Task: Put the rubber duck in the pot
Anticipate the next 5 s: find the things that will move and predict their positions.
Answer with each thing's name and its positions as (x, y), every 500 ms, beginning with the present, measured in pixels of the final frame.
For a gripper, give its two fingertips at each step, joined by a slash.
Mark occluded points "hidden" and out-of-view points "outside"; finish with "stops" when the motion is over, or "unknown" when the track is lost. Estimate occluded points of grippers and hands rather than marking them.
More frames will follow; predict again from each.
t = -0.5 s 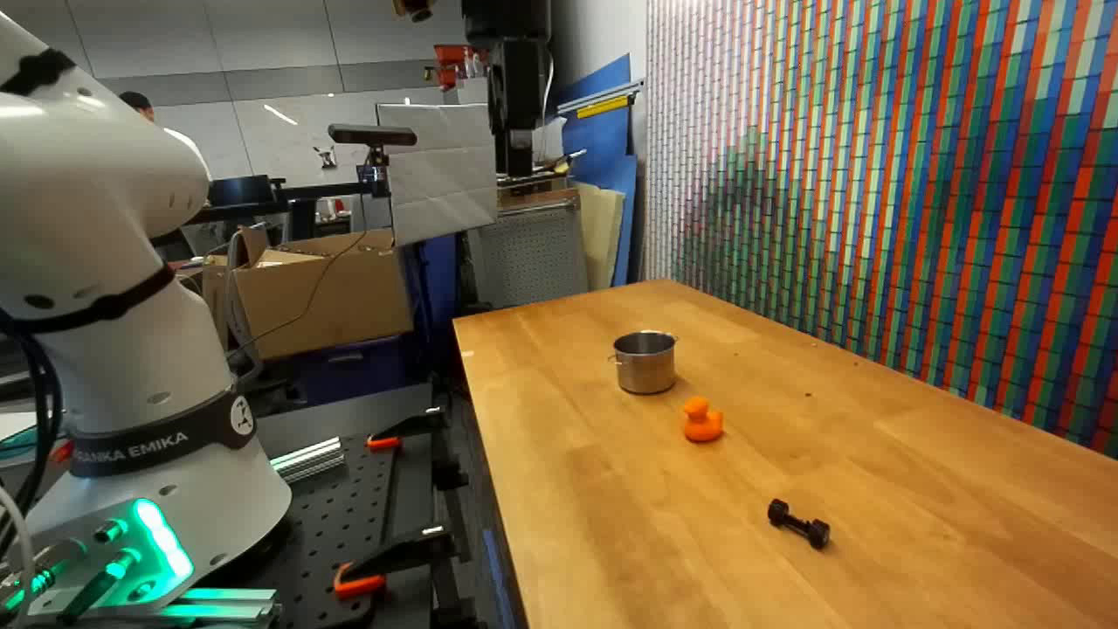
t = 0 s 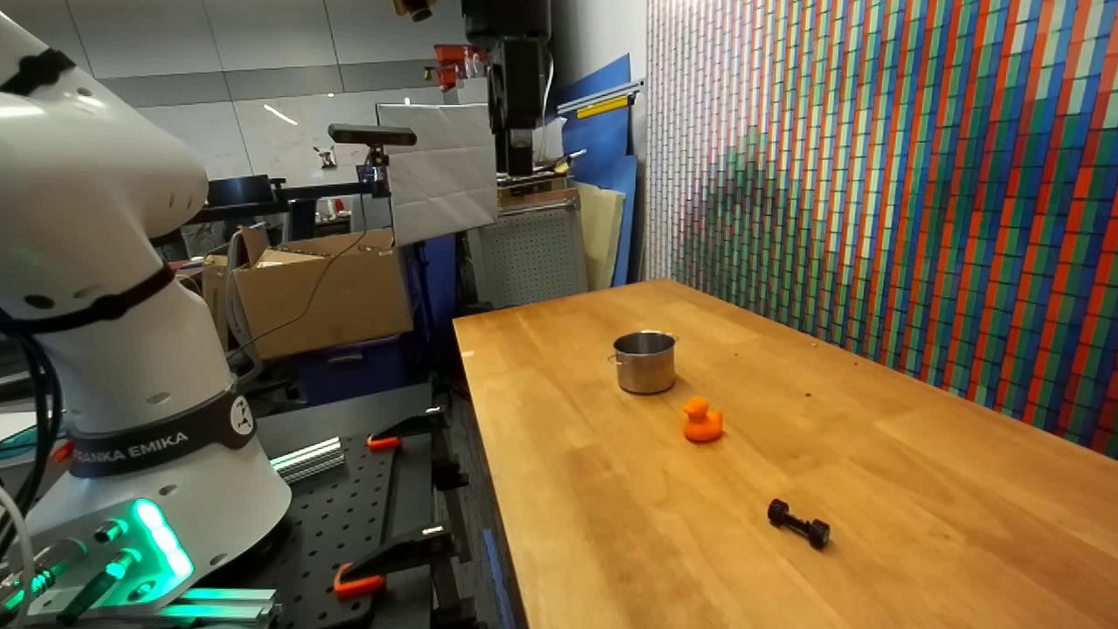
orange rubber duck: (702, 421) (702, 421) (702, 421) (702, 421) (702, 421) (702, 421) (702, 421) (702, 421) (702, 421) (709, 367) (686, 322)
gripper: (521, 175)/(508, 173) (521, 175)/(508, 173) (520, 177)/(507, 175) (588, 179)/(562, 178) (714, 261)/(670, 253) (705, 373)/(669, 349) (701, 408)/(669, 381) (707, 446)/(677, 416) (706, 439)/(692, 425) (714, 393)/(700, 381) (688, 338)/(677, 327)

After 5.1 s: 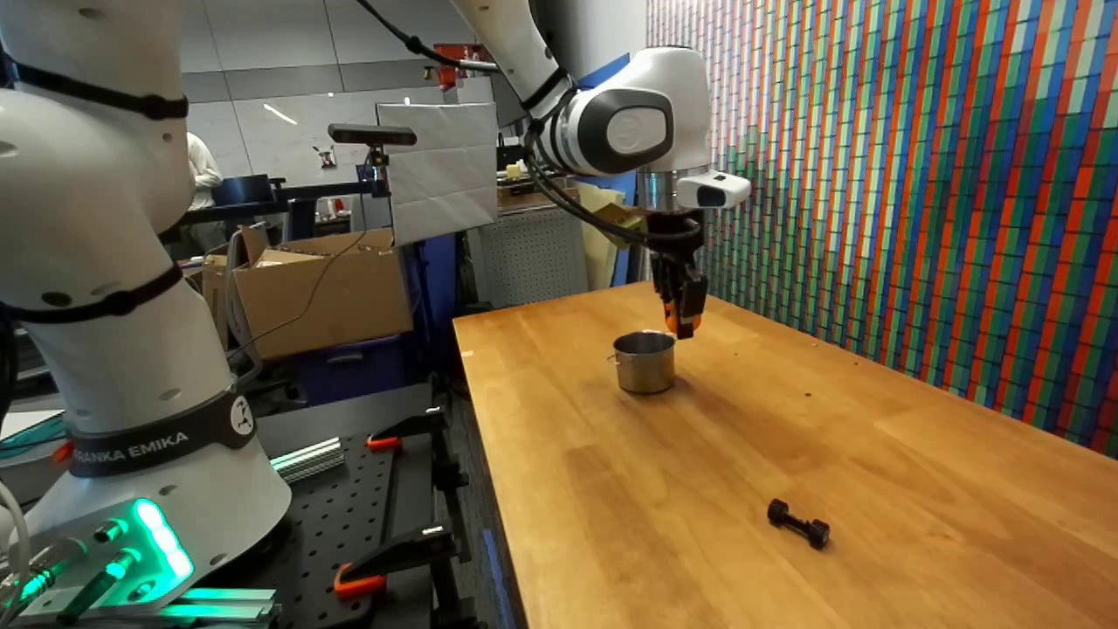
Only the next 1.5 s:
orange rubber duck: (683, 316) (666, 334) (650, 351) hidden
gripper: (685, 337)/(674, 326) (639, 337)/(630, 326) (657, 330)/(637, 310) (714, 272)/(683, 259)

